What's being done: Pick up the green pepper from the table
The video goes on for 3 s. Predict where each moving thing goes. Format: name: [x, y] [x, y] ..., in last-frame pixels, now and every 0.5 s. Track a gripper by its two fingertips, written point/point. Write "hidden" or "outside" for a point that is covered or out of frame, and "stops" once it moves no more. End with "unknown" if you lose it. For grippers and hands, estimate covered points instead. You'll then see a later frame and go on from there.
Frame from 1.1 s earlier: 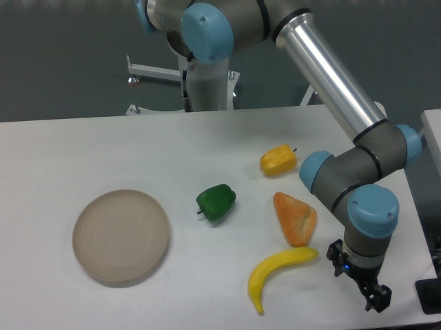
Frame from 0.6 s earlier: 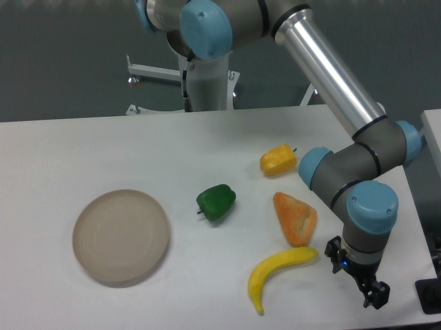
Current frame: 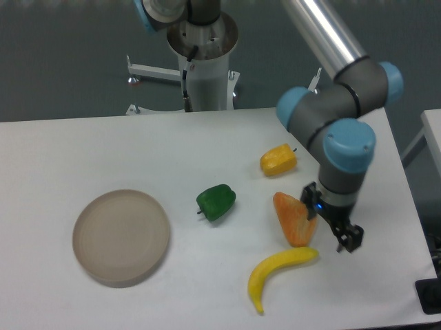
green bell pepper: [216, 202] [216, 202] [216, 202] [216, 202] [217, 203] [219, 204] [267, 217]
black robot gripper: [309, 219]/[340, 250] [253, 192]/[287, 218] [221, 183]/[254, 207] [210, 184]/[240, 208] [208, 186]/[235, 208] [214, 191]/[236, 207] [263, 201]/[286, 219]

